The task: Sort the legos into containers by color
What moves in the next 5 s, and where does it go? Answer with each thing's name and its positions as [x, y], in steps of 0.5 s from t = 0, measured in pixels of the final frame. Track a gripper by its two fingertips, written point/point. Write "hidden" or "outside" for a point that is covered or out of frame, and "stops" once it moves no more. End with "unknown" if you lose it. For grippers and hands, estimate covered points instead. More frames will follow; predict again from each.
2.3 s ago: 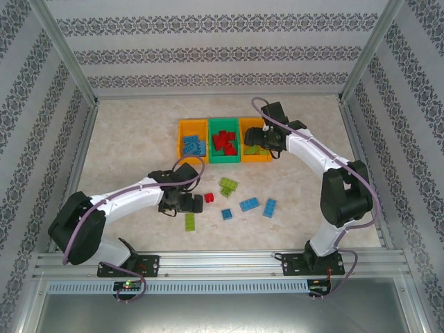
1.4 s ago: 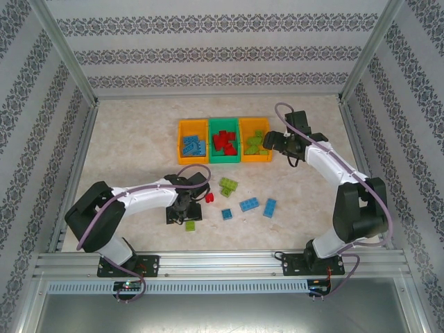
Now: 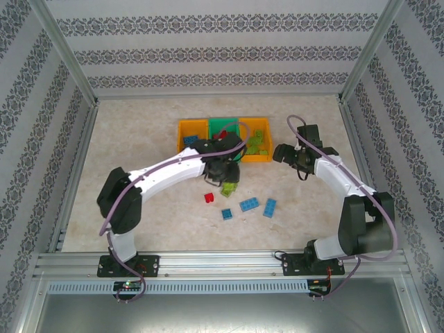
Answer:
long lime green lego brick: [228, 180] [243, 152] [251, 144] [249, 148] stops
long blue lego brick: [269, 207] [269, 207] [269, 207] [269, 207] [272, 210] [245, 180] [217, 150] [195, 127] [196, 139] stops
robot's left gripper: [225, 178]/[233, 179] [247, 140]/[255, 140] [246, 137]/[255, 137] [245, 135]/[261, 135] [234, 124]/[257, 125] [196, 129]/[220, 127] [154, 146]/[177, 138] [150, 158]/[173, 149] [163, 170]/[186, 164] [182, 185]/[205, 186] [195, 191]/[212, 203]
robot's right gripper: [279, 155]/[298, 163] [277, 176]/[295, 186] [265, 192]/[282, 201] [264, 201]/[278, 208] [269, 207]/[277, 210] [260, 188]/[267, 191] [210, 136]/[216, 138] [192, 124]/[198, 126] [187, 125]/[201, 131] [191, 117]/[207, 124] [233, 126]/[249, 134]

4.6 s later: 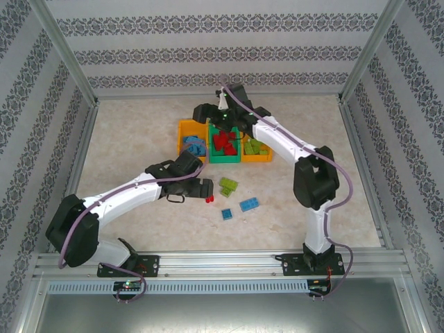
small red lego brick: [209, 198] hidden hidden hidden hidden hidden hidden [219, 132] stops
robot's left gripper: [185, 188]/[208, 190] [196, 190]/[212, 203] [205, 192]/[213, 206] [208, 195]/[214, 208] [209, 199]/[211, 204] [215, 167]/[218, 171] [218, 128]/[223, 130] [214, 126]/[228, 128] [203, 127]/[225, 126] [186, 138]/[208, 132] [181, 145]/[203, 139]
robot's right gripper: [196, 117]/[212, 123] [240, 127]/[256, 136] [256, 131]/[272, 142] [267, 130]/[283, 142] [271, 137]/[288, 148] [274, 151]/[290, 162] [259, 166]/[277, 172] [225, 177]/[244, 173] [220, 184]/[236, 176] [220, 188]/[233, 179] [232, 182]/[239, 179]

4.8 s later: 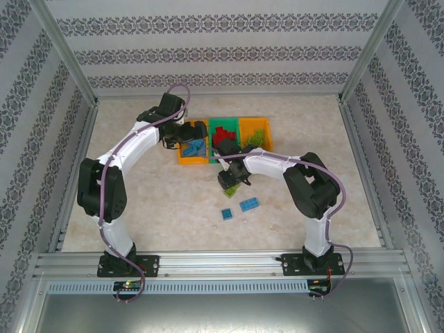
long lime green lego brick: [248, 148] hidden hidden [248, 148] [248, 148] [248, 148] [248, 148] [248, 148] [246, 148] [242, 151] [237, 157]
long lime green lego brick: [231, 183] [244, 180] [251, 158] [255, 137] [252, 138] [252, 139] [252, 139] [251, 138] [249, 138] [245, 141] [239, 147]
orange bin with blue legos: [193, 142] [193, 142] [193, 142] [193, 142] [193, 142] [193, 142] [193, 142] [192, 142] [190, 143] [186, 148] [180, 156]
green bin with red legos: [224, 140] [224, 140] [224, 140] [224, 140] [224, 140] [224, 140] [224, 140] [224, 140] [221, 141] [217, 144] [211, 152]
orange bin with lime green legos: [255, 139] [255, 139] [255, 139] [255, 139] [255, 139] [255, 139] [255, 139] [255, 139] [253, 139] [248, 142] [242, 148]
robot's left gripper: [182, 141]/[203, 135] [180, 147]/[202, 141] [182, 157]/[204, 155] [205, 171]/[225, 180] [218, 181]/[233, 196] [223, 183]/[234, 199] [226, 186]/[233, 198] [229, 190]/[232, 195] [223, 176]/[228, 181] [212, 167]/[218, 171] [218, 155]/[224, 158]
robot's right gripper: [226, 184]/[235, 179] [239, 181]/[246, 178] [258, 145]/[265, 145] [251, 132]/[260, 134] [249, 133]/[263, 136] [261, 131]/[278, 137] [275, 141]/[293, 150] [269, 143]/[283, 148] [263, 147]/[271, 149] [258, 151]/[261, 151] [247, 164]/[255, 165]

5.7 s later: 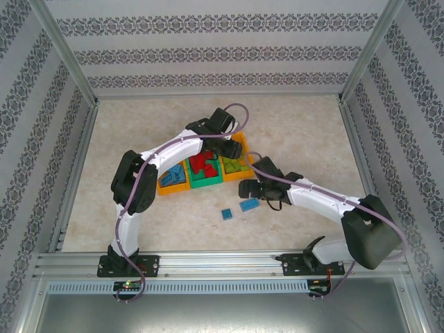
long blue lego brick: [249, 204] hidden hidden hidden hidden hidden hidden [167, 163] stops
robot's left gripper: [226, 149]/[237, 153] [215, 143]/[237, 148] [206, 147]/[229, 150] [203, 144]/[226, 146] [198, 146]/[221, 148] [175, 153]/[199, 152] [140, 177]/[164, 169] [129, 190]/[153, 179] [169, 195]/[193, 200] [213, 200]/[225, 221] [225, 207]/[231, 226]
robot's right gripper: [244, 190]/[265, 192] [241, 207]/[264, 204] [241, 207]/[264, 204] [241, 210]/[263, 205] [242, 208]/[259, 203] [233, 199]/[247, 194] [178, 166]/[191, 163] [161, 159]/[178, 157] [166, 154]/[187, 153] [236, 143]/[256, 148] [280, 159]/[300, 170]

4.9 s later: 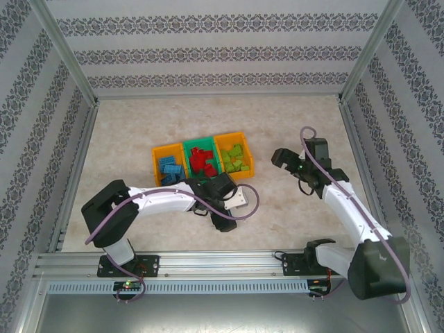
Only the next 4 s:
robot's left gripper: [225, 205]/[232, 225] [226, 212]/[230, 224] [227, 212]/[229, 219] [180, 153]/[188, 156] [165, 162]/[177, 163] [153, 158]/[178, 157] [131, 158]/[156, 160] [127, 154]/[151, 153] [129, 152]/[153, 151]
robot's right gripper: [276, 157]/[296, 168] [284, 163]/[304, 175] [285, 164]/[304, 176] [286, 167]/[306, 178] [293, 160]/[317, 166] [292, 154]/[316, 156] [290, 151]/[313, 153] stops

